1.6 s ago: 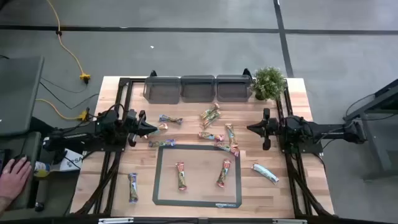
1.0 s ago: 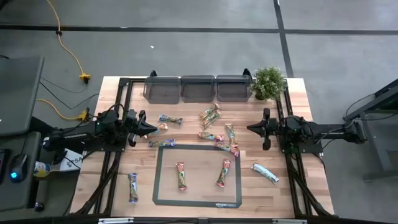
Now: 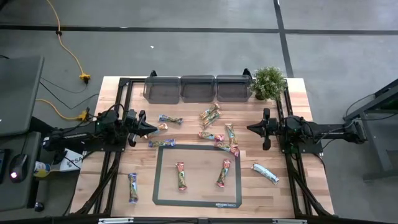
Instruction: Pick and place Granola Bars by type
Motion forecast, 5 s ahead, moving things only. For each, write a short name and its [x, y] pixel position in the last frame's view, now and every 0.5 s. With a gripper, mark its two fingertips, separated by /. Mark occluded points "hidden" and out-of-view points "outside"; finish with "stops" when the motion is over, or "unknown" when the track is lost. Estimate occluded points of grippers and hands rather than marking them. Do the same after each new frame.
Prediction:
robot's right gripper: [247, 128]/[247, 128] [247, 128]/[247, 128] [247, 128]/[247, 128] [247, 128]/[247, 128] [247, 128]/[247, 128] [248, 129]/[248, 129] [254, 126]/[254, 126] [267, 120]/[266, 116] [256, 135]/[255, 129] [257, 155]/[257, 151] [259, 162]/[259, 159]

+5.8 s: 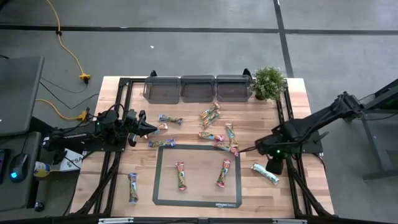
granola bar with light blue wrapper back: [265, 173] [265, 173] [265, 173] [265, 173] [265, 173] [265, 173] [266, 172] [267, 172] [258, 171] [239, 156] [225, 146]
robot's right gripper: [274, 169]/[275, 165] [262, 169]/[263, 165] [262, 174]/[265, 165] [262, 176]/[266, 167] [260, 175]/[266, 166] [260, 174]/[265, 166] [262, 172]/[265, 167] [263, 171]/[265, 167] [254, 171]/[257, 167] [233, 163]/[235, 160] [224, 150]/[225, 148]

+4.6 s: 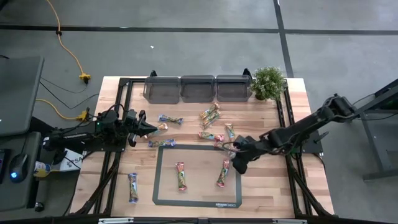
granola bar with light blue wrapper back: [235, 152] [224, 146] [221, 146] [216, 145] [215, 150] [234, 154] [236, 147] [219, 95] [223, 71] [214, 72] [195, 84]
robot's right gripper: [230, 160]/[232, 157] [224, 150]/[225, 148] [223, 147]/[223, 147] [217, 144]/[217, 144] [224, 146]/[224, 146] [248, 150]/[248, 150] [242, 138]/[242, 138] [216, 87]/[216, 87] [225, 72]/[225, 72] [225, 77]/[225, 77] [201, 84]/[201, 84]

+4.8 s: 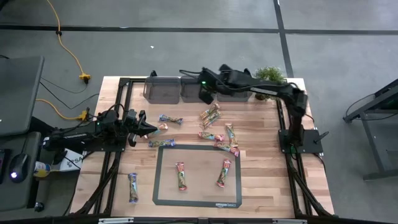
granola bar with light blue wrapper back: [196, 81] [195, 88] [194, 95] stops
robot's right gripper: [211, 83]/[211, 83] [197, 88]/[197, 88] [199, 92]/[199, 92] [195, 95]/[196, 94] [196, 91]/[199, 83] [193, 107]/[193, 101] [212, 132]/[214, 126] [238, 148]/[242, 141] [227, 137]/[234, 134] [230, 133]/[237, 131] [226, 135]/[233, 132]

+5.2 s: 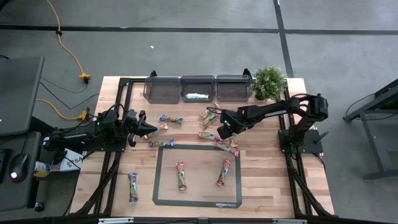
green and tan granola bar: [231, 135] [231, 135] [231, 135] [231, 135] [230, 135] [221, 131] [207, 126] [201, 119] [197, 103] [193, 61] [189, 47]
robot's right gripper: [226, 134]/[232, 132] [227, 134]/[233, 132] [228, 134]/[232, 132] [228, 133]/[231, 132] [227, 133]/[229, 132] [220, 127]/[222, 126] [205, 125]/[205, 124] [199, 121]/[199, 118] [194, 103]/[194, 100] [192, 51]/[194, 48] [185, 50]/[186, 48]

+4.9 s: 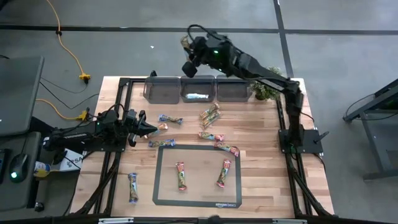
green and tan granola bar: [187, 45] [195, 55] [198, 71] [201, 83] [203, 88] stops
robot's right gripper: [185, 48]/[187, 46] [194, 59]/[195, 57] [196, 80]/[196, 78] [199, 84]/[199, 82] [203, 90]/[203, 88] [202, 91]/[202, 88] [196, 90]/[196, 83] [192, 102]/[192, 95] [200, 132]/[198, 127] [207, 144]/[205, 138] [210, 132]/[209, 125]

